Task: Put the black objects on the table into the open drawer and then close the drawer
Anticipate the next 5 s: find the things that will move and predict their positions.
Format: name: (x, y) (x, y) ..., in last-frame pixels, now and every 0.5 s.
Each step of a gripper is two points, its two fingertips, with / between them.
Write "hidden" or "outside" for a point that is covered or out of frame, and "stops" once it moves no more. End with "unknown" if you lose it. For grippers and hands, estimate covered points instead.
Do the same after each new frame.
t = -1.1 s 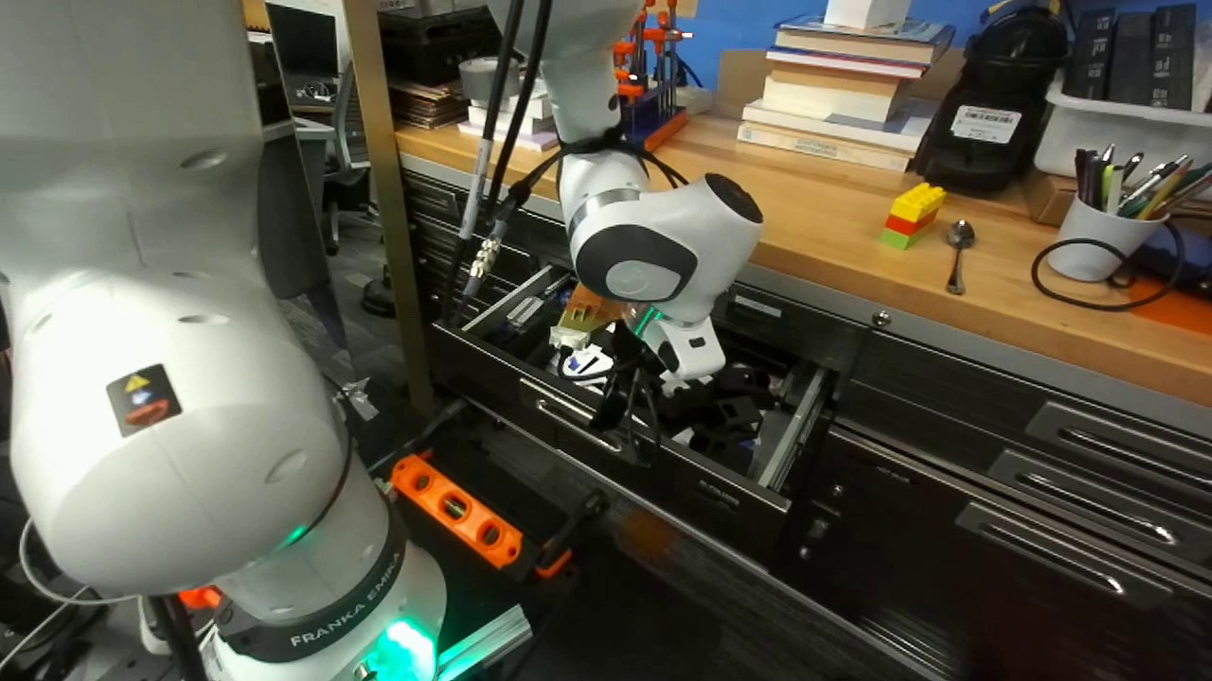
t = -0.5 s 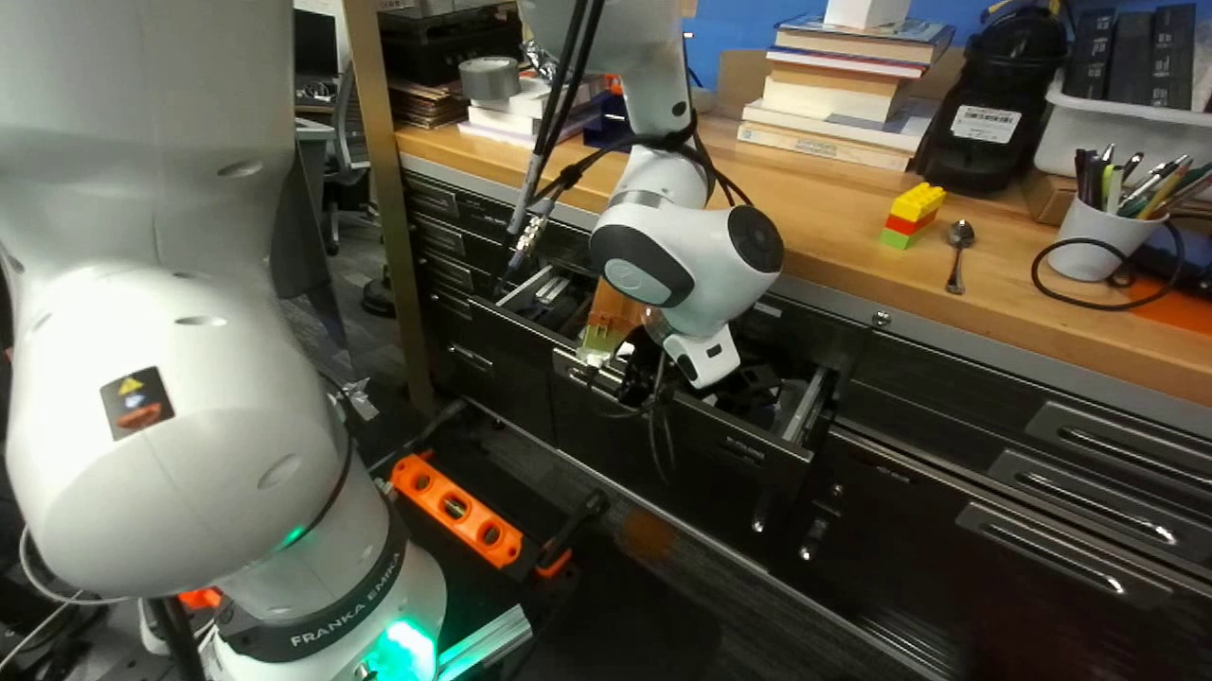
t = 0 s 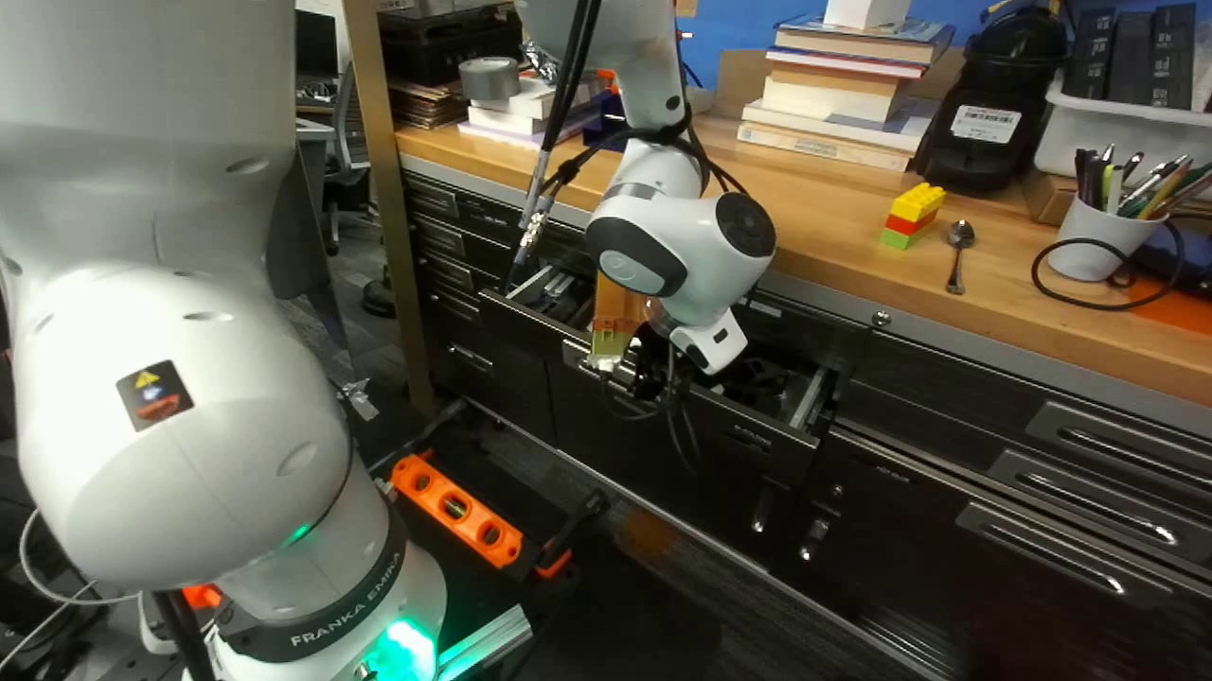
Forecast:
black metal drawer: (670, 356) (670, 356) (670, 356) (671, 355) (677, 347) (684, 339) stops
gripper: (632, 391)/(633, 340) (641, 406)/(629, 353) (619, 461)/(605, 410) (613, 446)/(593, 403) (615, 422)/(593, 383) (626, 399)/(607, 359) (625, 370)/(609, 329) (629, 362)/(612, 322) (653, 390)/(633, 349) (649, 417)/(614, 378) (675, 337)/(625, 309)

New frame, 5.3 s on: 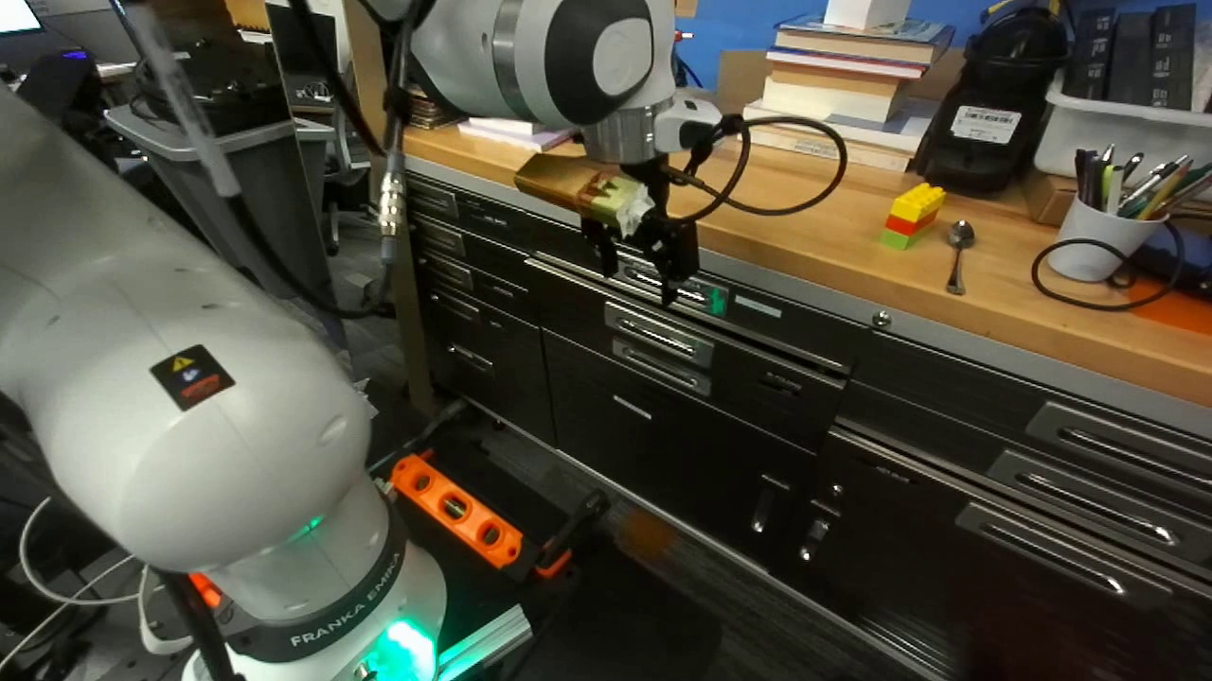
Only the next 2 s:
gripper: (670, 300)/(614, 277) (655, 251)/(588, 233) (648, 230)/(574, 215) stops

